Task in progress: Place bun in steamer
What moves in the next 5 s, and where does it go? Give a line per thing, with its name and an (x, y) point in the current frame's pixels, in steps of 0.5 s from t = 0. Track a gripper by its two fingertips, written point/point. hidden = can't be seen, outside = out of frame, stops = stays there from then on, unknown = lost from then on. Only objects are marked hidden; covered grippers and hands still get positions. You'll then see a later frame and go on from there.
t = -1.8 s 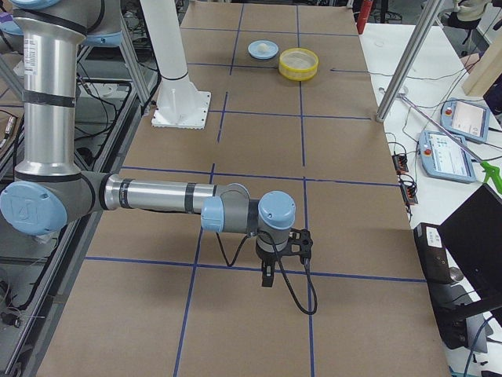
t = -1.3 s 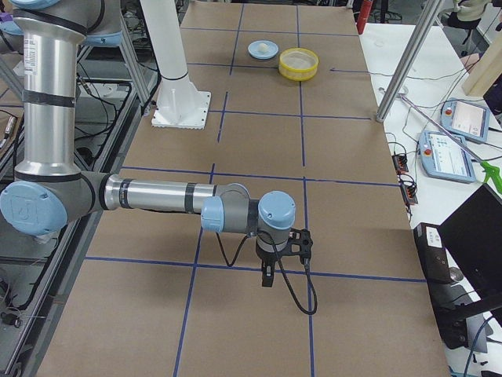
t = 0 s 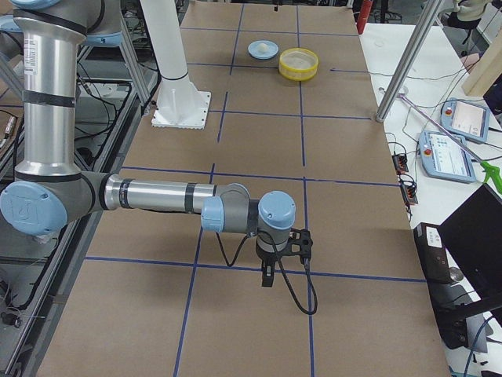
white bun: (263, 48) (263, 48) (263, 48) (263, 48) (263, 48) (263, 48) (263, 48) (263, 48) (264, 47) (269, 43) (275, 39)
right gripper: (275, 11)/(276, 7) (271, 21)/(272, 17) (267, 32)/(267, 27) (262, 42)/(263, 38) (261, 46)/(262, 41) (261, 48)/(262, 43) (260, 50)/(261, 45) (260, 51)/(261, 47) (261, 51)/(262, 47) (267, 47)/(268, 43) (273, 43)/(273, 39)

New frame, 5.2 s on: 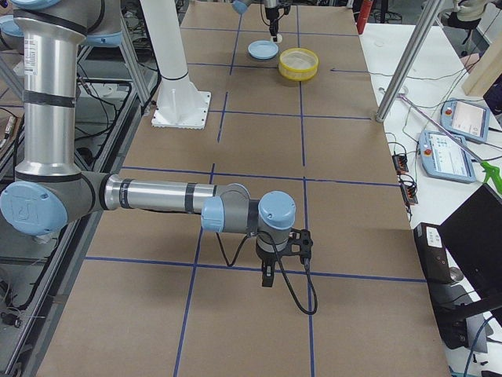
white bun: (277, 38) (292, 48) (302, 55) (300, 59) stops
right gripper: (275, 42)/(275, 38) (290, 51)/(291, 47) (301, 59)/(301, 55) (299, 62)/(299, 58) (298, 64)/(298, 60) (297, 64)/(297, 60) (294, 50)/(294, 45) (289, 28)/(289, 24) (287, 16)/(287, 12) outside outside

